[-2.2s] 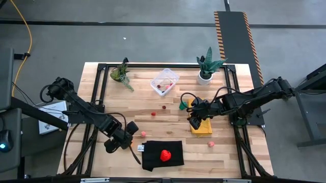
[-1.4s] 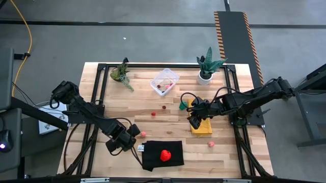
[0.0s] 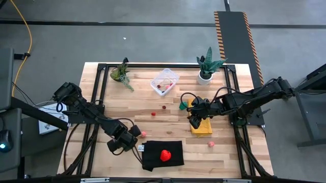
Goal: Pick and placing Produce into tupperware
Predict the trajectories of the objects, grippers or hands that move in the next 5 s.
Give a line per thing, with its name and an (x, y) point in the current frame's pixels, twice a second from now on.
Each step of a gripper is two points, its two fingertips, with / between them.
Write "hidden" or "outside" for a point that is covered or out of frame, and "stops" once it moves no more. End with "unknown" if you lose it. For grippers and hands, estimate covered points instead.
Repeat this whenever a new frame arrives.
robot's left gripper: (132, 140)/(125, 144) (132, 139)/(126, 143) (132, 140)/(126, 144) (133, 140)/(126, 145) (133, 140)/(127, 145) (133, 141)/(127, 145) (135, 141)/(129, 145) (138, 141)/(132, 146) (142, 139)/(136, 145) (149, 130)/(145, 137) (158, 108)/(156, 116)
robot's right gripper: (187, 118)/(191, 114) (187, 118)/(190, 113) (187, 118)/(190, 113) (187, 117)/(190, 113) (187, 117)/(190, 113) (188, 117)/(191, 113) (188, 117)/(191, 113) (188, 118)/(190, 113) (190, 117)/(193, 113) (195, 115)/(197, 110) (198, 118)/(199, 113)

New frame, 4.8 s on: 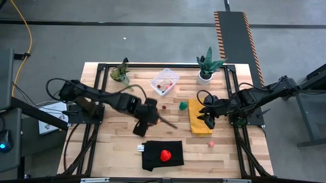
orange toy fruit: hidden hidden (158, 79) (158, 71) (162, 76) (166, 79) stops
robot's left gripper: (155, 118)/(152, 125) (159, 95)/(158, 102) (157, 76)/(158, 83) (158, 69)/(159, 75) (161, 74)/(161, 79) (164, 74)/(164, 81) (164, 69)/(165, 74) (163, 69)/(163, 72) (156, 82)/(156, 82) (155, 94)/(155, 94) (141, 97)/(141, 97)
robot's right gripper: (197, 118)/(199, 113) (197, 118)/(199, 112) (194, 112)/(196, 107) (193, 107)/(196, 103) (193, 105)/(196, 102) (193, 105)/(197, 101) (194, 105)/(197, 101) (194, 107)/(197, 103) (195, 109)/(198, 105) (195, 110)/(198, 107) (193, 112)/(195, 108)

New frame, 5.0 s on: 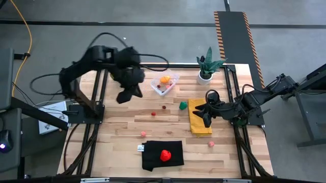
robot's left gripper: (141, 97)/(141, 97) (123, 96)/(123, 96) (121, 115)/(121, 115) (127, 127)/(127, 127) (126, 131)/(126, 133) (128, 128)/(129, 135) (133, 129)/(134, 136) (138, 130)/(139, 137) (141, 130)/(141, 137) stops
robot's right gripper: (193, 112)/(195, 108) (194, 114)/(194, 114) (189, 119)/(189, 119) stops

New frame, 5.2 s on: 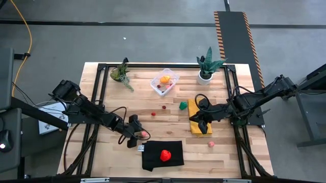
small pink fruit: (143, 134) (143, 134) (143, 134) (143, 134) (145, 136) (147, 137) (151, 121) (153, 101) (152, 87) (152, 77) (155, 76)
robot's left gripper: (143, 131)/(143, 138) (144, 131)/(144, 138) (144, 132)/(144, 139) (144, 133)/(144, 138) (145, 137)/(144, 141) (148, 138)/(147, 142) (152, 118)/(152, 123) (154, 99)/(154, 104) (152, 85)/(153, 89) (153, 76)/(153, 80) (156, 74)/(156, 78)
robot's right gripper: (189, 119)/(189, 119) (189, 119)/(189, 119) (189, 119)/(189, 119) (189, 119)/(190, 119) (189, 119)/(190, 119) (189, 119)/(189, 119) (189, 119)/(189, 119) (189, 119)/(189, 119) (188, 115)/(189, 114) (187, 107)/(187, 107) (185, 103)/(185, 103)

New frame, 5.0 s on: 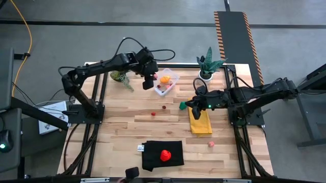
small pink fruit: (155, 76) (160, 75) hidden hidden (165, 85) stops
robot's left gripper: (155, 75)/(156, 79) (160, 73)/(161, 77) (160, 79)/(160, 82) (159, 78)/(160, 82) (158, 79)/(159, 83) (158, 77)/(159, 78) (160, 72)/(160, 72) (155, 78)/(155, 78) (149, 87)/(149, 87) (143, 105)/(143, 105) (144, 114)/(144, 114)
robot's right gripper: (185, 103)/(185, 103) (185, 101)/(185, 101) (185, 101)/(185, 101) (185, 101)/(185, 101) (185, 101)/(185, 101) (185, 102)/(185, 101) (186, 106)/(186, 106) (187, 107)/(187, 107) (187, 110)/(187, 110) (190, 119)/(190, 119) (211, 128)/(213, 127)

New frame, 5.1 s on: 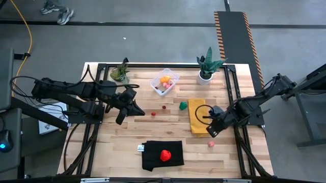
robot's left gripper: (145, 114)/(145, 114) (146, 111)/(146, 111) (143, 116)/(143, 116) (141, 119)/(141, 119) stops
robot's right gripper: (211, 129)/(213, 127) (210, 140)/(215, 138) (207, 141)/(213, 138) (209, 139)/(215, 138) (210, 144)/(215, 142) (209, 145)/(215, 143) (210, 143)/(215, 142) (209, 146)/(214, 144) stops

